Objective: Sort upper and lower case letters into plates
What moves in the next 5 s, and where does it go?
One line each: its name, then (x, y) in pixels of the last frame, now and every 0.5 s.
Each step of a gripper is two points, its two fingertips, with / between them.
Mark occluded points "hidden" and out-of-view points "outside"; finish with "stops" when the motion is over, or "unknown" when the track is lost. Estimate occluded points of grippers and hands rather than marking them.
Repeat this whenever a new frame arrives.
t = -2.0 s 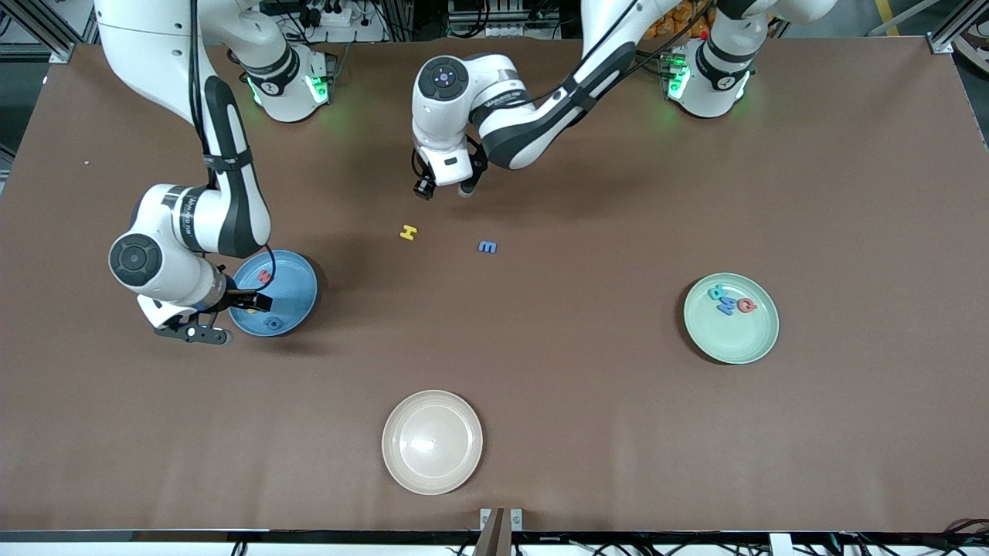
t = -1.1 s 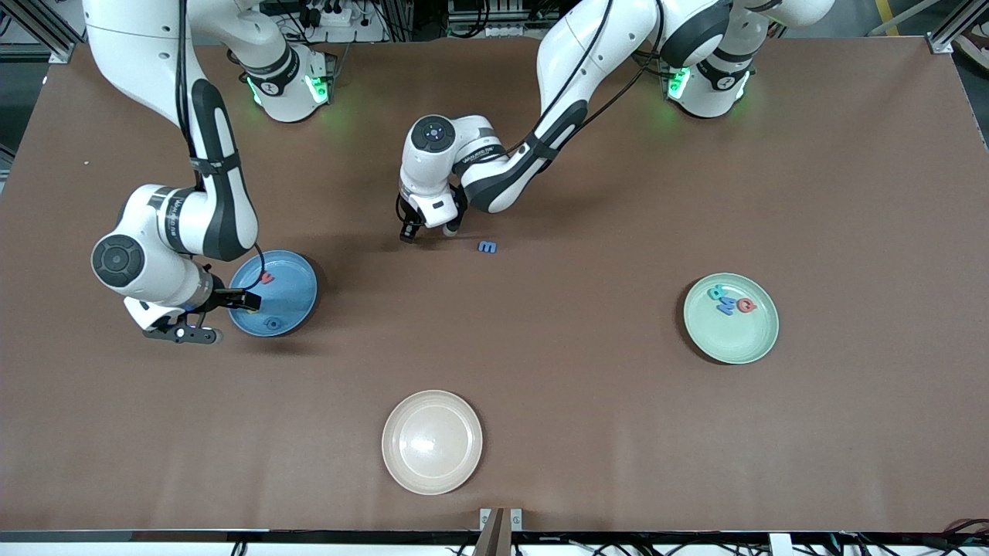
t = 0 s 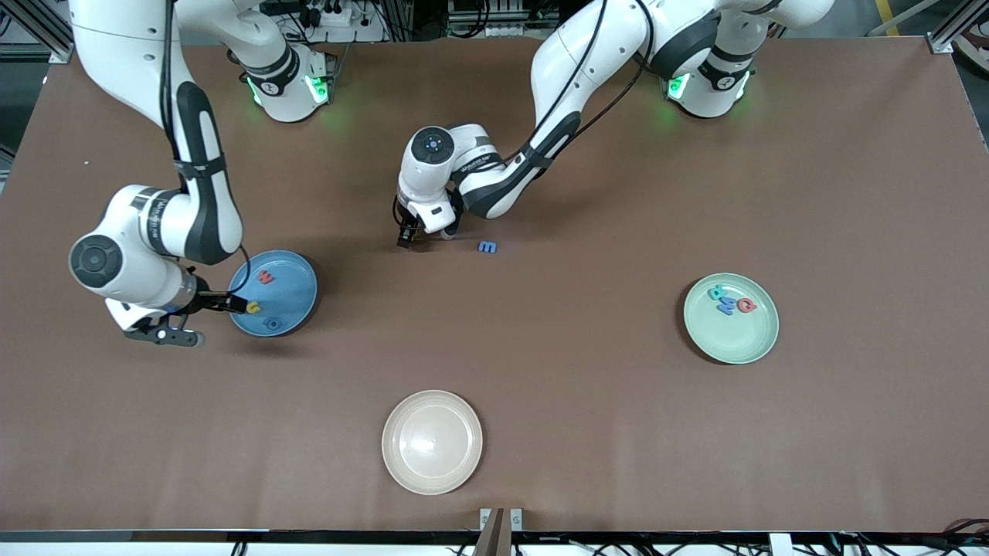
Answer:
yellow letter H: hidden (408, 233) (409, 240) (413, 248) (451, 270) (503, 284) (571, 293) (638, 300) (688, 300) (721, 292) (714, 294)
robot's left gripper: (403, 242)/(410, 217) (402, 236)/(406, 222) (402, 237)/(405, 226) (402, 255)/(405, 243) (431, 276)/(434, 261) (497, 300)/(500, 284) (565, 307)/(568, 291) (637, 314)/(642, 299) (680, 312)/(686, 298) (713, 304)/(722, 292) (706, 304)/(715, 293)
robot's right gripper: (199, 303)/(241, 309) (195, 304)/(237, 311) (197, 305)/(239, 311) (207, 306)/(249, 311) (235, 310)/(279, 314) (259, 316)/(300, 324) (326, 298)/(363, 315) (368, 277)/(398, 303) (408, 252)/(427, 287) (460, 236)/(471, 272) (480, 224)/(486, 260)

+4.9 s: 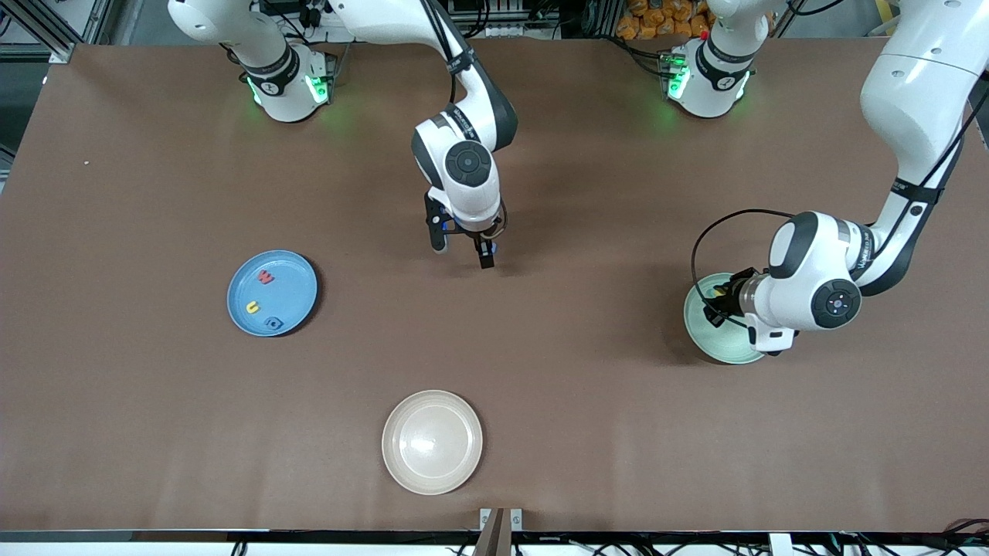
robot's left gripper: (707, 303)/(717, 291) (698, 312)/(715, 292) (700, 314)/(719, 296) (719, 314)/(742, 299) (738, 296)/(771, 283) (775, 276)/(823, 263) (800, 254)/(854, 242) (831, 215)/(892, 209) (831, 210)/(892, 206) (834, 213)/(895, 209) (840, 216)/(902, 212)
robot's right gripper: (479, 223)/(486, 259) (481, 229)/(483, 265) (484, 227)/(486, 263) (487, 225)/(489, 260) (490, 235)/(492, 250) (484, 246)/(487, 256) (421, 280)/(426, 290) (339, 303)/(346, 312) (272, 301)/(282, 308) (249, 286)/(277, 306) (200, 283)/(244, 291)

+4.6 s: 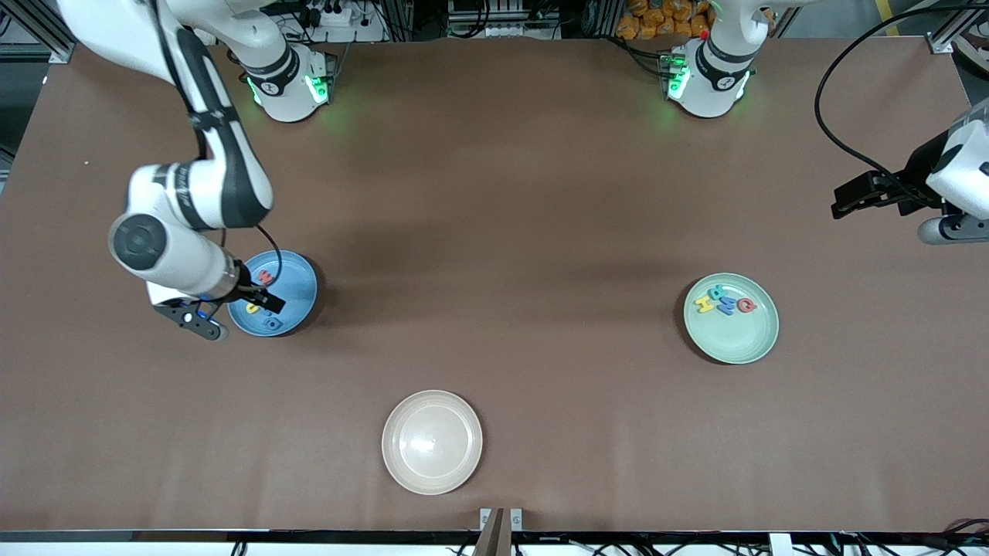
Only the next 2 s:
robot's left gripper: (835, 214)/(896, 210) (838, 217)/(900, 213) (842, 216)/(905, 213) (842, 216)/(906, 213) (854, 216)/(919, 213)
robot's right gripper: (240, 285)/(277, 305) (186, 278)/(233, 280) (116, 252)/(172, 247) (24, 202)/(93, 193) (7, 190)/(77, 182)

